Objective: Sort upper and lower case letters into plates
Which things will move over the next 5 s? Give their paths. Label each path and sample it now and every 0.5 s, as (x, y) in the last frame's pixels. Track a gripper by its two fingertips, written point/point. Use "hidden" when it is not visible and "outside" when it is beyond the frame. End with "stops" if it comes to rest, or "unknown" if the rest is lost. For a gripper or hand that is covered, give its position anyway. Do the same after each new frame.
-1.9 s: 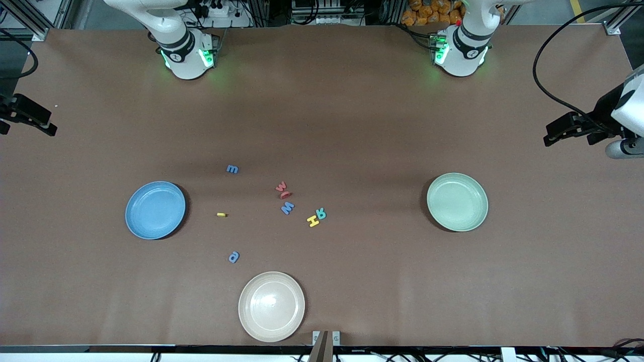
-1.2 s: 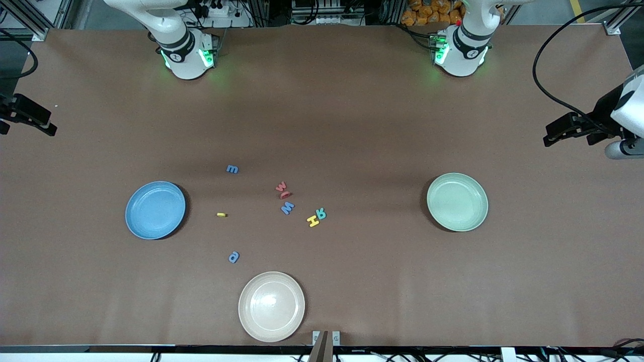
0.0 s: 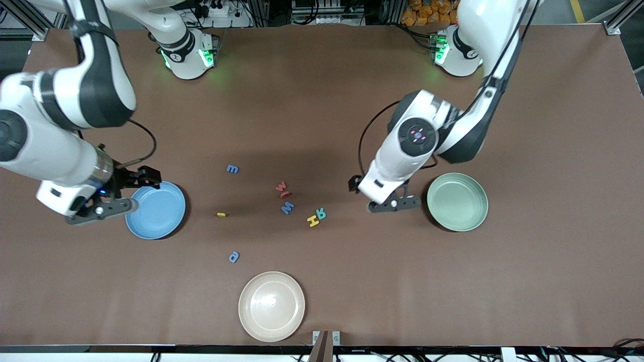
small yellow letter u: (221, 214) (221, 214) hidden hidden hidden hidden hidden hidden hidden hidden (165, 200)
robot's left gripper: (357, 191)/(387, 188) (319, 218)/(347, 215) (303, 224)/(331, 227) (309, 222)/(332, 238) (316, 209)/(334, 229) (320, 206)/(334, 228) (313, 196)/(327, 218) (314, 198)/(326, 217) (314, 199)/(325, 217) (315, 204)/(326, 222) (314, 208)/(325, 224)
robot's right gripper: (122, 195)/(157, 185) (167, 200)/(193, 181) (200, 221)/(218, 198) (207, 225)/(223, 202) (211, 225)/(226, 203) (212, 226)/(226, 205) (217, 220)/(220, 215) (217, 220)/(219, 218) (189, 220)/(191, 218) (149, 210)/(151, 207) (138, 212)/(154, 198)

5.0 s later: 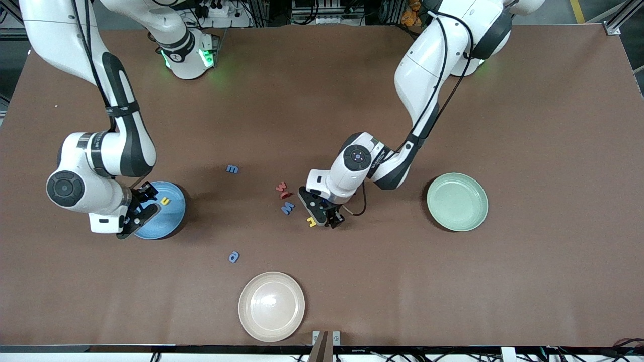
robot's left gripper: (314, 208)/(326, 224) (314, 210)/(324, 224) (315, 212)/(322, 223) (315, 213)/(321, 222) (317, 212)/(323, 221) (334, 204)/(340, 213) (382, 193)/(388, 202) (449, 179)/(455, 188) (447, 172)/(459, 189) (390, 172)/(409, 191) (338, 191)/(356, 212)
robot's right gripper: (139, 211)/(154, 198) (137, 225)/(161, 205) (151, 240)/(175, 220) (158, 248)/(182, 229) (166, 252)/(189, 233) (194, 257)/(216, 237) (217, 261)/(239, 242) (221, 267)/(242, 248) (219, 267)/(241, 249) (223, 265)/(239, 252) (227, 263)/(235, 256)

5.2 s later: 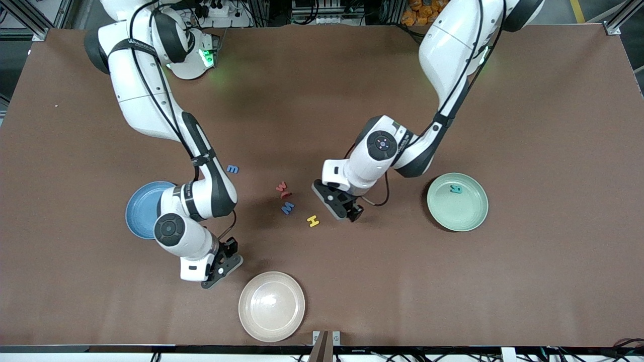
blue letter g: hidden (179, 256) (149, 231) (156, 224) (159, 220) hidden hidden hidden hidden hidden (159, 220)
yellow letter H: (313, 220) (313, 220) (313, 220) (313, 220) (313, 220) (313, 221) (314, 223) (314, 223) (314, 223) (336, 214) hidden
robot's left gripper: (323, 197)/(341, 218) (299, 203)/(315, 224) (302, 208)/(318, 229) (308, 213)/(324, 232) (310, 217)/(325, 234) (308, 218)/(319, 232) (309, 221)/(316, 230) (309, 222)/(315, 229) (310, 223)/(316, 230) (329, 214)/(335, 221) (390, 206)/(396, 214)
robot's right gripper: (223, 265)/(231, 258) (188, 261)/(197, 254) (158, 233)/(169, 228) (139, 219)/(157, 211) (143, 220)/(169, 208) (169, 218)/(194, 205) (172, 217)/(198, 205) (183, 216)/(208, 203) (189, 214)/(213, 200) (189, 215)/(213, 201) (233, 210)/(253, 191)

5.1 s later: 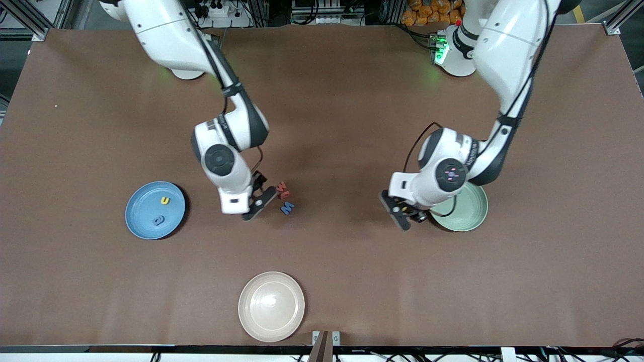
red letter w: (282, 187) hidden hidden hidden hidden hidden hidden hidden (148, 208) (156, 203) (156, 203)
robot's left gripper: (398, 204)/(403, 212) (443, 185)/(448, 194) (425, 178)/(437, 196) (369, 185)/(388, 204) (363, 194)/(383, 211) (358, 193)/(379, 209) (331, 190)/(352, 205) (298, 182)/(318, 200) (279, 182)/(298, 201) (275, 187)/(292, 206) (279, 191)/(290, 203)
robot's right gripper: (240, 208)/(259, 188) (274, 190)/(290, 171) (276, 194)/(292, 175) (275, 195)/(291, 176) (275, 194)/(284, 184) (274, 193)/(281, 185) (255, 192)/(263, 184) (176, 216)/(186, 209) (139, 210)/(151, 203) (123, 215)/(149, 202) (121, 223)/(149, 211)

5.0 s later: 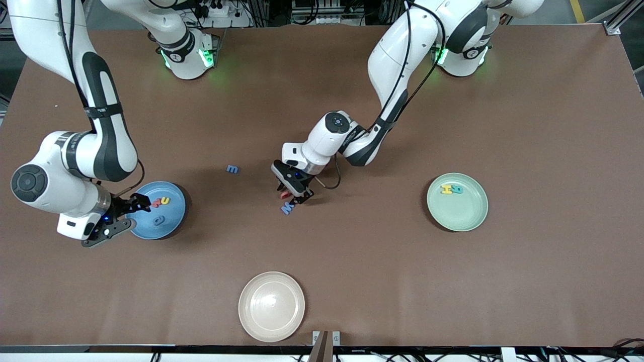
teal letter R: (456, 189) (456, 189) (456, 189) hidden hidden hidden hidden hidden hidden (479, 194) (479, 194)
yellow letter H: (447, 189) (447, 189) (447, 189) hidden hidden hidden hidden hidden hidden (471, 197) (471, 197)
red letter Q: (286, 195) (286, 195) (287, 197) hidden hidden hidden hidden hidden hidden (464, 204) (464, 204)
green plate: (457, 202) (457, 202) (457, 202) (457, 202) (457, 202) (462, 204) (484, 210) stops
robot's left gripper: (279, 190)/(290, 203) (279, 192)/(289, 203) (284, 198)/(285, 200) (299, 205)/(301, 207) (364, 199)/(365, 202) (430, 190)/(432, 192) (453, 189)/(455, 192) (468, 188)/(470, 191) (458, 184)/(467, 200) (381, 188)/(402, 205) (325, 204)/(347, 222)
robot's right gripper: (121, 223)/(148, 210) (136, 215)/(165, 213) (161, 203)/(188, 208) (179, 191)/(205, 196) (217, 176)/(242, 179) (218, 170)/(242, 172) (219, 169)/(242, 174) (219, 169)/(243, 173) (223, 169)/(241, 173) (228, 171)/(238, 173) (205, 191)/(216, 193)

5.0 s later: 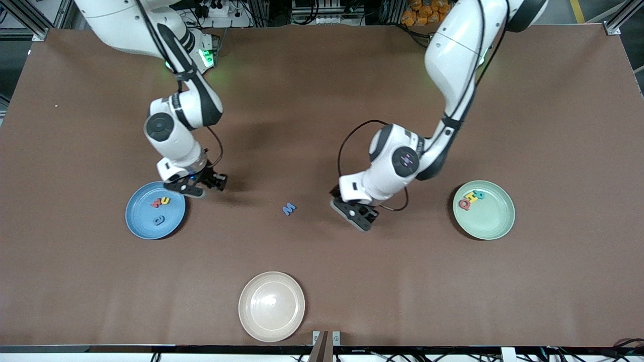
blue capital letter M: (289, 209) (289, 209) (289, 209) (289, 209) (291, 211) (291, 212) (292, 214) (294, 215) (307, 214) hidden hidden
robot's left gripper: (331, 204)/(352, 222) (290, 197)/(310, 215) (281, 201)/(300, 220) (283, 203)/(300, 220) (284, 207)/(297, 220) (286, 212)/(293, 219) (286, 212)/(293, 219) (286, 216)/(293, 223) (296, 211)/(303, 218) (350, 218)/(358, 225) (447, 225)/(455, 233)
robot's right gripper: (210, 187)/(220, 190) (164, 213)/(175, 214) (149, 213)/(166, 216) (130, 207)/(158, 209) (112, 186)/(142, 187) (66, 182)/(103, 180) (21, 164)/(63, 160) outside/(44, 137) outside/(40, 120) (0, 123)/(45, 119) outside/(44, 121)

